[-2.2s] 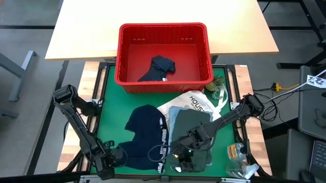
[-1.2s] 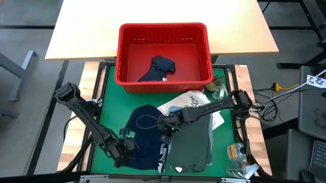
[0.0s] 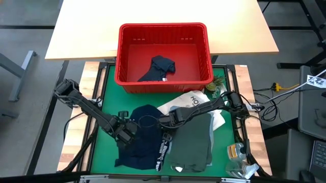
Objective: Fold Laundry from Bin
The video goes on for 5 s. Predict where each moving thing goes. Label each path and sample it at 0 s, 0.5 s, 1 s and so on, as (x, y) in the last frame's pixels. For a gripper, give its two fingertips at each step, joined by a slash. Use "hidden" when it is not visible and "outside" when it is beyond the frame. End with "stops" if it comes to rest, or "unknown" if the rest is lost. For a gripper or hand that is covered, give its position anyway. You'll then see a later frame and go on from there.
navy Puma boxer briefs: (145, 139) (145, 139) (145, 139) (144, 139) (143, 140) (139, 142) stops
robot's left gripper: (129, 126)/(129, 132) (121, 123)/(123, 128) (126, 124)/(127, 128) (125, 125)/(126, 129) (115, 133)/(116, 137) (105, 137)/(106, 141) stops
robot's right gripper: (168, 131)/(170, 127) (169, 130)/(170, 128) (169, 129)/(170, 128) (169, 129)/(169, 129) (170, 130)/(170, 130) (171, 129)/(171, 129) (171, 131)/(172, 129) (172, 130)/(173, 127) (162, 126)/(163, 122) (155, 129)/(155, 124) (156, 128)/(155, 124)

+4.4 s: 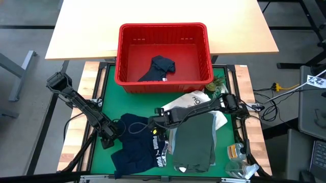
robot's left gripper: (105, 137)/(107, 141) (105, 137)/(107, 141) (105, 137)/(107, 141) (105, 137)/(107, 141) (105, 137)/(107, 141) (105, 137)/(107, 141) (105, 137)/(107, 141) (108, 138)/(110, 142) (110, 137)/(111, 141) (121, 126)/(123, 130) (124, 112)/(126, 115)
robot's right gripper: (155, 129)/(155, 124) (156, 128)/(155, 123) (156, 127)/(155, 123) (155, 124)/(155, 123) (161, 119)/(161, 118) (167, 108)/(167, 108) (168, 111)/(168, 111) (171, 112)/(172, 108) (169, 109)/(170, 105) (158, 123)/(160, 119) (163, 125)/(165, 121)

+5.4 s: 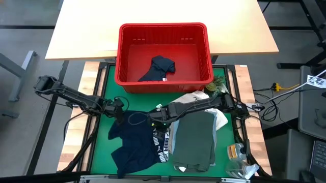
robot's right gripper: (160, 129)/(162, 125) (169, 127)/(170, 123) (170, 123)/(173, 120) (157, 128)/(160, 126) (155, 126)/(158, 125) (154, 126)/(156, 125) (154, 127)/(154, 126) (166, 125)/(166, 125) (168, 124)/(169, 124) (168, 124)/(169, 124) (168, 125)/(171, 123)

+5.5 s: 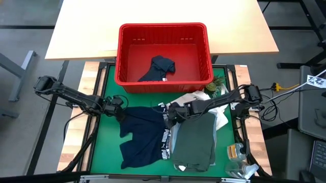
robot's left gripper: (121, 108)/(124, 112) (122, 107)/(125, 111) (126, 114)/(128, 118) (130, 119)/(131, 123) (130, 127)/(131, 131) (126, 134)/(128, 138) (127, 135)/(127, 139) (128, 133)/(128, 138) (131, 123)/(132, 127) (129, 111)/(132, 114) (126, 113)/(129, 116)
robot's right gripper: (168, 121)/(172, 119) (165, 117)/(168, 114) (159, 114)/(162, 111) (157, 112)/(159, 109) (160, 111)/(163, 108) (161, 107)/(165, 104) (164, 107)/(167, 104) (162, 105)/(165, 101) (158, 126)/(159, 121) (161, 147)/(161, 141) (166, 156)/(167, 151)

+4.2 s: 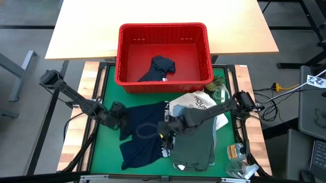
robot's left gripper: (130, 116)/(132, 119) (128, 110)/(131, 113) (123, 111)/(127, 115) (119, 109)/(123, 113) (120, 114)/(124, 118) (121, 115)/(124, 119) (122, 115)/(124, 119) (122, 115)/(124, 119) (122, 115)/(124, 119) (122, 114)/(125, 117) (129, 118)/(130, 123)
robot's right gripper: (161, 138)/(162, 132) (162, 149)/(162, 143) (168, 156)/(169, 151) (168, 157)/(169, 152) (162, 149)/(163, 143) (167, 144)/(168, 139) (164, 147)/(165, 143) (163, 143)/(163, 143) (168, 141)/(168, 141) (170, 142)/(170, 140) (170, 143)/(172, 138)

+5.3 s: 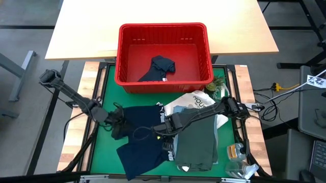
robot's left gripper: (135, 125)/(134, 130) (140, 147)/(138, 153) (145, 175)/(143, 182) (143, 179)/outside (141, 179)/outside (133, 177)/outside (134, 174)/outside (133, 174)/(133, 181) (129, 174)/(129, 176) stops
robot's right gripper: (166, 140)/(167, 135) (168, 154)/(167, 148) (170, 166)/(168, 159) (170, 165)/(168, 159) (171, 161)/(170, 155) (171, 159)/(170, 153) (171, 159)/(169, 153) (170, 158)/(169, 152) (169, 159)/(167, 154) (169, 159)/(167, 154) (168, 159)/(167, 158)

